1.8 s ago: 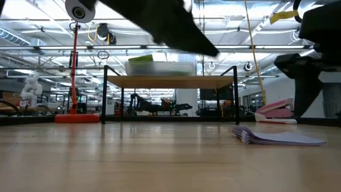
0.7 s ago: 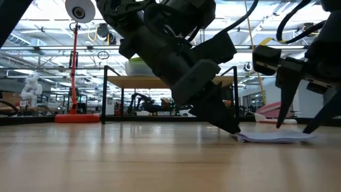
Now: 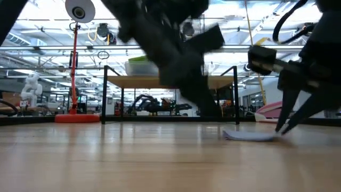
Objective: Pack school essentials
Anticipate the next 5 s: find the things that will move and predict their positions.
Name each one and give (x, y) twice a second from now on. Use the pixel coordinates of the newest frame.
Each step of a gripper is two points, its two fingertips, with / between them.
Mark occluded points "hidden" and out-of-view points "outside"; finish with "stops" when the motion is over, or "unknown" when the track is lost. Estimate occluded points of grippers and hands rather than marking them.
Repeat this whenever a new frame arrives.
purple sticky note pad: (252, 136) (206, 39) (184, 38) (173, 59) (178, 63) (179, 66) (179, 68) stops
green sticky note pad: (141, 61) (141, 61) (141, 61) (141, 61) (141, 62) (142, 64) (142, 67) stops
robot's left gripper: (223, 116)/(223, 117) (165, 33)/(165, 33) (143, 22)/(144, 23) (138, 47)/(139, 48) (147, 40)/(148, 41) (149, 47)/(149, 47) (150, 46)/(151, 47) (154, 65)/(154, 65) (154, 47)/(155, 47) (152, 10)/(152, 10) (121, 22)/(121, 22)
robot's right gripper: (280, 131)/(280, 131) (221, 34)/(221, 34) (189, 33)/(189, 33) (180, 54)/(180, 54) (181, 59)/(181, 57) (179, 54)/(181, 49) (190, 35)/(191, 34) (201, 37)/(201, 36) (201, 28)/(201, 29) (222, 20)/(222, 20) (249, 38)/(249, 38)

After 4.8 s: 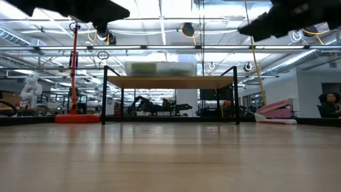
robot's left gripper: (131, 12)/(131, 11) (103, 36)/(103, 36) (91, 46)/(91, 46) (90, 43)/(90, 43) (89, 38)/(88, 38) (80, 35)/(80, 35) (76, 39)/(76, 39) (76, 39)/(75, 39) stops
robot's right gripper: (240, 29)/(240, 29) (261, 46)/(261, 46) (266, 47)/(266, 47) (273, 42)/(273, 42) stops

